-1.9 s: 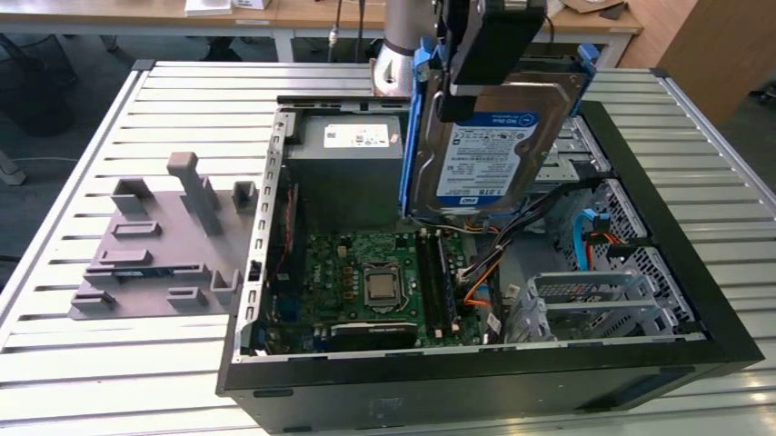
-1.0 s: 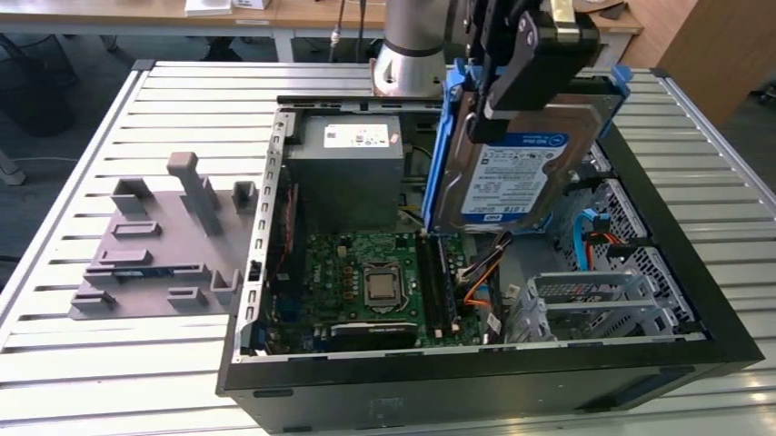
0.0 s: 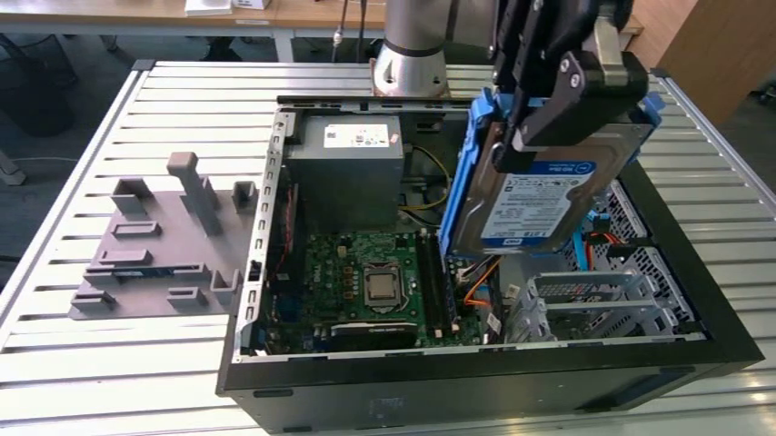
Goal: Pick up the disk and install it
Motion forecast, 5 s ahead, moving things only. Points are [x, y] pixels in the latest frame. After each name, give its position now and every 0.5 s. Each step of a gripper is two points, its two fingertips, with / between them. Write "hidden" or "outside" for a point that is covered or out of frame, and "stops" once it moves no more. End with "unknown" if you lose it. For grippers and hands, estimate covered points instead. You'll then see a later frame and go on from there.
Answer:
hard disk in blue caddy: [540, 180] [554, 197] [557, 201] [562, 206] [577, 218] [590, 223] [606, 226] [627, 226] [635, 228] [640, 229] [643, 232]
gripper: [495, 137]/[505, 165] [512, 149]/[523, 178] [514, 158]/[525, 188] [519, 161]/[530, 190] [535, 172]/[548, 203] [550, 181]/[563, 213] [575, 184]/[590, 214] [597, 185]/[613, 215] [608, 186]/[624, 217] [614, 189]/[630, 219] [615, 192]/[631, 222]

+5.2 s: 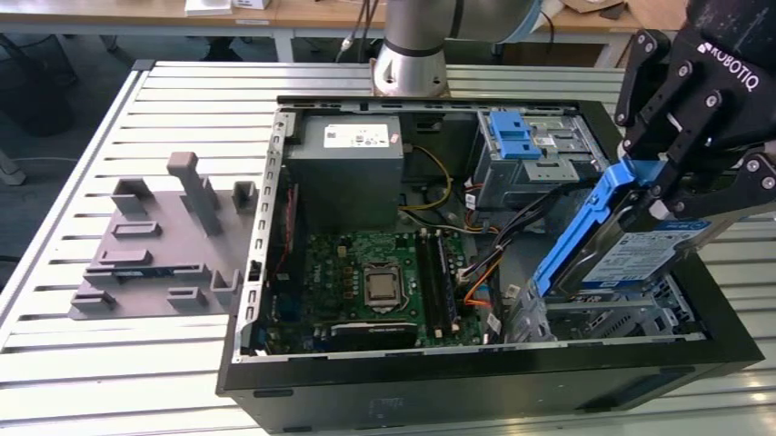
hard disk in blue caddy: [644, 234] [648, 237] [649, 239] [648, 240] [647, 241] [646, 242] [645, 243] [643, 243] [642, 244] [639, 247] [636, 249]
gripper: [617, 193]/[633, 223] [622, 196]/[638, 226] [624, 198]/[641, 228] [624, 201]/[640, 230] [622, 204]/[638, 233] [621, 204]/[637, 234] [620, 204]/[636, 233] [620, 203]/[635, 232] [618, 205]/[634, 234] [615, 208]/[631, 237] [613, 212]/[628, 241]

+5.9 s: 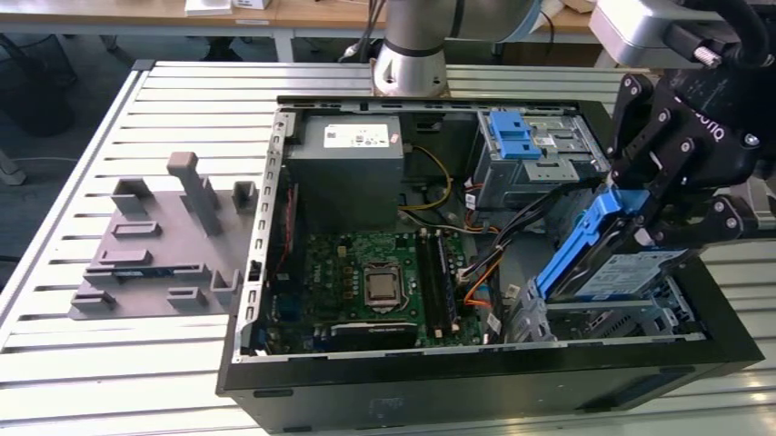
hard disk in blue caddy: [632, 253] [629, 256] [626, 259] [623, 262] [621, 264] [619, 267] [617, 268] [615, 270] [613, 271] stops
gripper: [608, 218]/[623, 246] [606, 221]/[620, 249] [603, 225]/[617, 253] [600, 229]/[613, 257] [597, 233]/[610, 261] [594, 236]/[607, 264] [592, 239]/[605, 267] [592, 239]/[605, 267] [592, 240]/[604, 267] [590, 243]/[602, 270] [585, 249]/[597, 276]

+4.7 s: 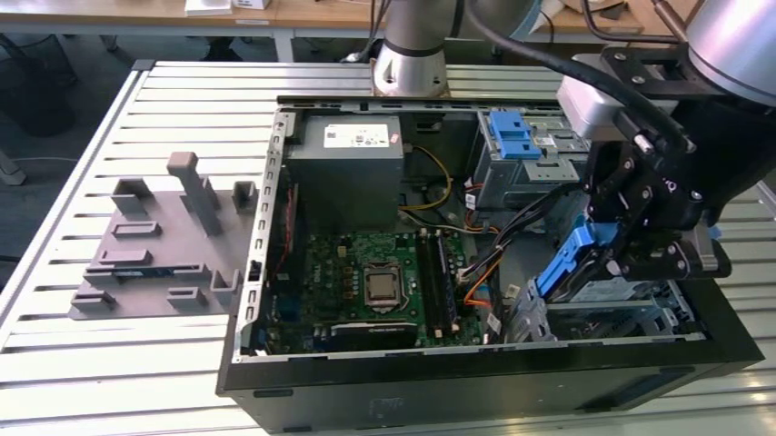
hard disk in blue caddy: [611, 274] [608, 277] [606, 280] [603, 283] [601, 286] [595, 292] [587, 300] [582, 305] stops
gripper: [587, 246]/[599, 274] [584, 250]/[596, 277] [582, 254]/[593, 281] [579, 257]/[590, 284] [576, 262]/[587, 289] [576, 263]/[586, 290] [575, 259]/[588, 293] [575, 260]/[588, 293] [577, 267]/[585, 287] [581, 276]/[581, 277] [581, 276]/[581, 277]

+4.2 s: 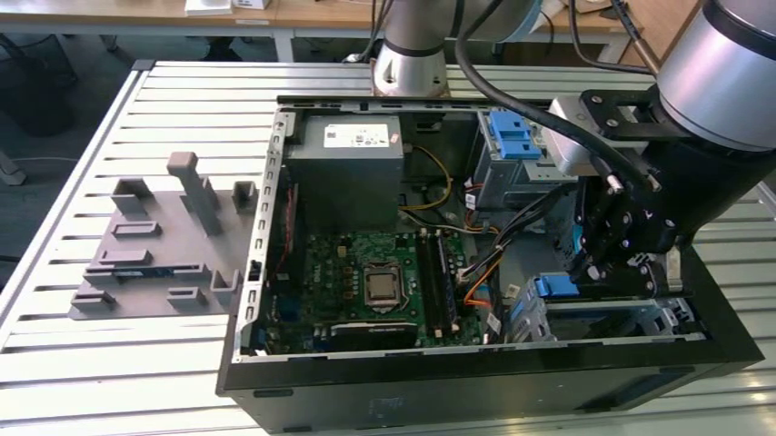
gripper: [578, 271]/[583, 283] [581, 276]/[581, 277] [581, 276]/[581, 277] [581, 276]/[581, 277] [581, 276]/[582, 277] [598, 275]/[598, 276] [611, 274]/[611, 275] [616, 267]/[617, 268] [625, 263]/[625, 263] [633, 253]/[633, 254] [631, 249]/[631, 249]

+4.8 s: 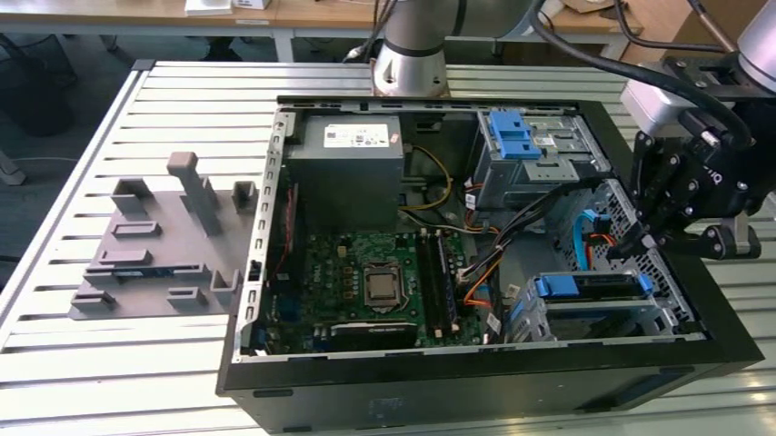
gripper: [632, 249]/[632, 249] [631, 249]/[631, 249] [629, 246]/[633, 253] [625, 241]/[634, 257] [623, 241]/[634, 261] [622, 243]/[632, 263] [620, 244]/[630, 263] [619, 246]/[625, 258] [619, 249]/[622, 254] [618, 250]/[620, 256] [619, 259]/[622, 265]

